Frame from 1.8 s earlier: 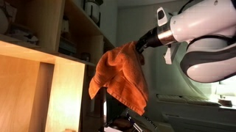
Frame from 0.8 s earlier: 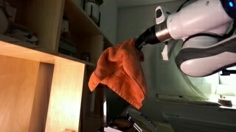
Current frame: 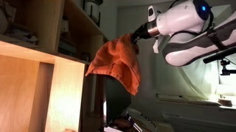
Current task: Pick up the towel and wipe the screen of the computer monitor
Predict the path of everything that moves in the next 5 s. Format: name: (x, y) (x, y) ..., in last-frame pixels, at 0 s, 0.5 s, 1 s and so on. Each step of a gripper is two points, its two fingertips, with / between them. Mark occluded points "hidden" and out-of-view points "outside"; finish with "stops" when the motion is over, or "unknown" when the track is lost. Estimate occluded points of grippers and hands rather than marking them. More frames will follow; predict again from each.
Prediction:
orange towel: (118, 62) (115, 60) (113, 60) (112, 59) (112, 61) (112, 66) (112, 73) (112, 75) (114, 76) (117, 81) (121, 80)
gripper: (129, 37)/(129, 38) (125, 36)/(124, 37) (123, 35)/(122, 36) (122, 35)/(122, 36) (123, 35)/(122, 37) (124, 35)/(119, 42) (126, 36)/(120, 45) (126, 38)/(119, 46) (131, 39)/(124, 48) (128, 42)/(124, 53) (130, 42)/(128, 52)

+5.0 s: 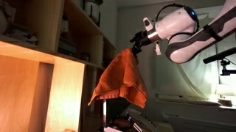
orange towel: (121, 80) (123, 75) (123, 72) (123, 73) (122, 74) (124, 77) (122, 75) (116, 67) (112, 60) (110, 58) (112, 61)
gripper: (130, 42)/(128, 52) (130, 42)/(128, 49) (128, 44)/(128, 45) (129, 43)/(129, 44) (127, 42)/(128, 44) (128, 43)/(128, 44) (125, 42)/(126, 43) (122, 32)/(122, 33) (119, 24)/(119, 25) (117, 28)/(117, 29) (117, 34)/(117, 34)

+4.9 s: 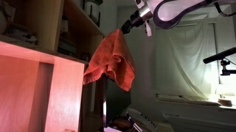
orange towel: (112, 61) (112, 62) (112, 63) (112, 66) (112, 67) (112, 67) (111, 68) (112, 72) hidden hidden hidden
gripper: (117, 33)/(117, 34) (117, 35)/(117, 36) (117, 36)/(117, 37) (118, 33)/(117, 38) (120, 32)/(117, 38) (120, 33)/(114, 36) (119, 34)/(113, 37) (125, 37)/(122, 44) (128, 39)/(128, 48) (119, 43)/(120, 53) (110, 58)/(112, 69)

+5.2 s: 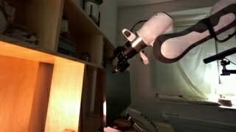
gripper: (110, 60)/(112, 72) (109, 66)/(116, 79) (113, 80)/(124, 94) (111, 99)/(124, 113) (111, 117)/outside (118, 129)/outside outside outside (122, 130)/outside outside outside

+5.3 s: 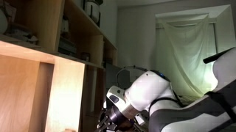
gripper: outside (91, 122)/(93, 130) (110, 131)/outside outside outside outside (116, 131)/outside (115, 116)/outside (123, 114)/(128, 131) (126, 128)/outside (128, 120)/outside

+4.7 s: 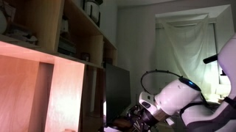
gripper: (128, 120)/outside (128, 120)/outside (133, 125)/outside (140, 129)/outside (142, 131)/outside (138, 126)/outside outside outside outside outside outside

